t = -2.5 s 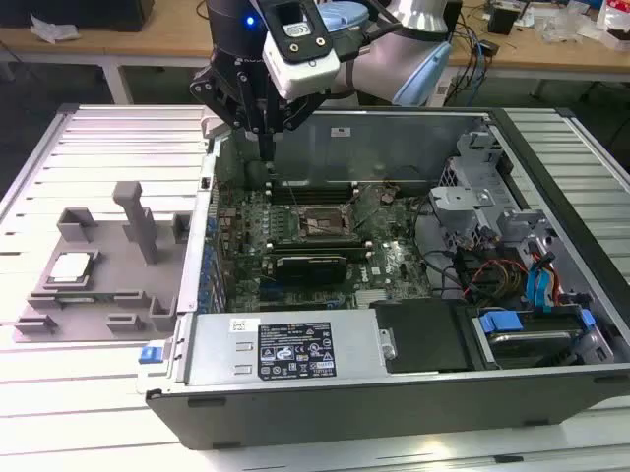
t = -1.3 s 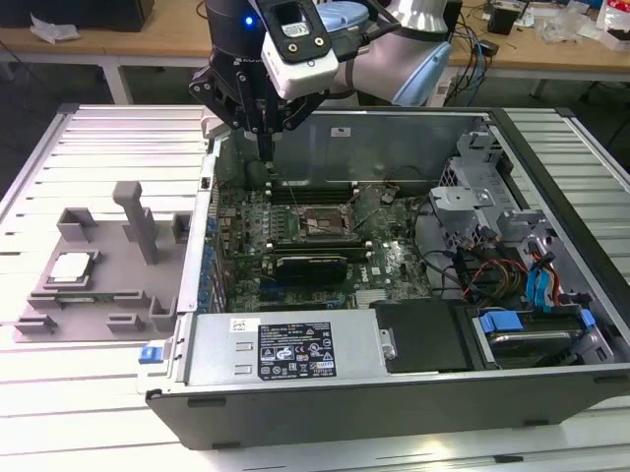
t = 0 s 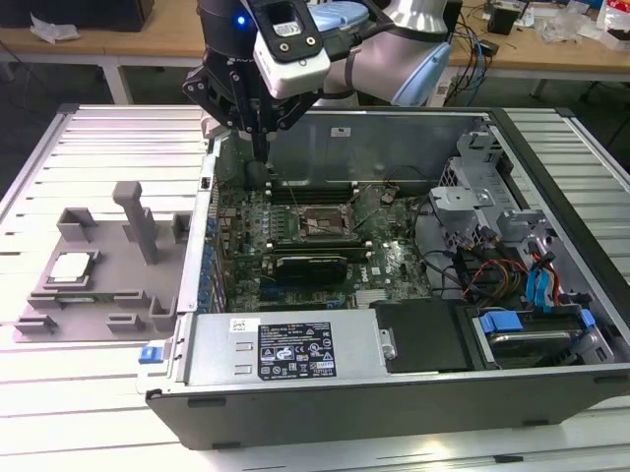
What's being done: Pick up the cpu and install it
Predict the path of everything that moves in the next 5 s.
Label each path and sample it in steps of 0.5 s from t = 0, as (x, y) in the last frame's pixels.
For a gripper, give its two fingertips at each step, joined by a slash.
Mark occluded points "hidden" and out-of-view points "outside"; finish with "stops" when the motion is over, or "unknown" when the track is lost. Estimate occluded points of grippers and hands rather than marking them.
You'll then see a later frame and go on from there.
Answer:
gripper: (263, 162)/(262, 162) (259, 162)/(259, 162) (254, 162)/(253, 162) (244, 162)/(243, 162) (236, 161)/(235, 161) (226, 161)/(225, 161) (215, 161)/(214, 161) (201, 161)/(201, 161) (193, 159)/(192, 159) (182, 157)/(181, 157) (176, 156)/(176, 156)

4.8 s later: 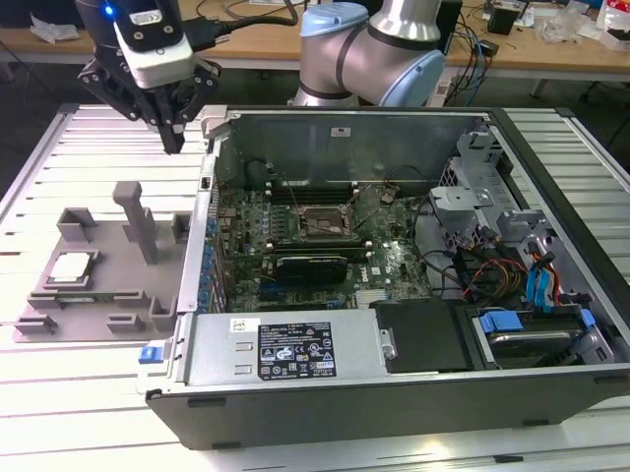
gripper: (178, 156)/(178, 156) (167, 156)/(167, 156) (150, 155)/(149, 155) (137, 153)/(136, 153) (122, 151)/(121, 151) (107, 155)/(107, 155) (99, 159)/(98, 159) (93, 165)/(92, 165) (87, 178)/(87, 178) (86, 189)/(86, 189) (82, 194)/(81, 194)

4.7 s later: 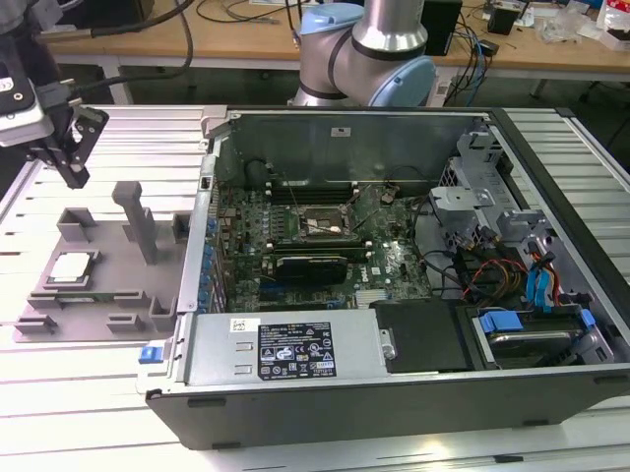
gripper: (85, 191)/(85, 191) (80, 195)/(79, 195) (77, 200)/(76, 200) (75, 203)/(75, 203) (75, 204)/(75, 204) (75, 204)/(75, 204) (75, 204)/(75, 204) (72, 208)/(71, 208) (70, 210)/(70, 210) (69, 213)/(69, 213) (68, 217)/(67, 217)

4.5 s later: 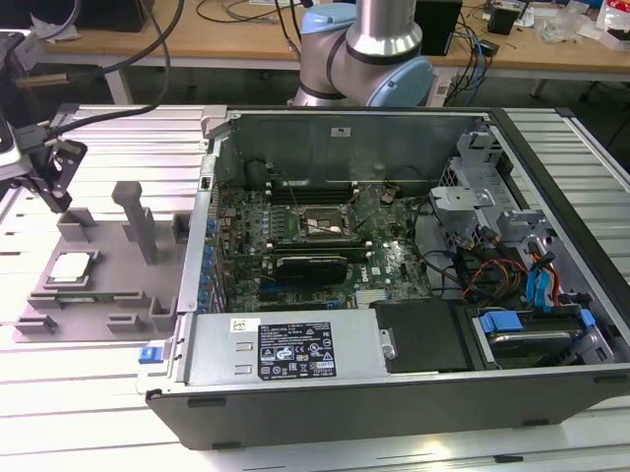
gripper: (69, 213)/(69, 213) (68, 217)/(67, 217) (66, 221)/(66, 221) (67, 227)/(67, 227) (66, 231)/(66, 231) (67, 235)/(66, 235) (67, 238)/(67, 238) (68, 243)/(68, 243) (67, 248)/(67, 248) (67, 252)/(67, 252) (68, 258)/(67, 258)

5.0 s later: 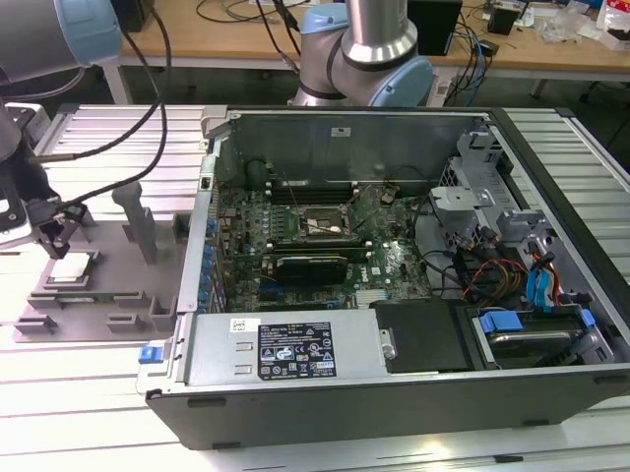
gripper: (68, 258)/(67, 258) (69, 264)/(69, 264) (70, 265)/(68, 265) (78, 265)/(60, 264) (89, 264)/(48, 262) (93, 268)/(52, 268) (95, 270)/(54, 270) stops

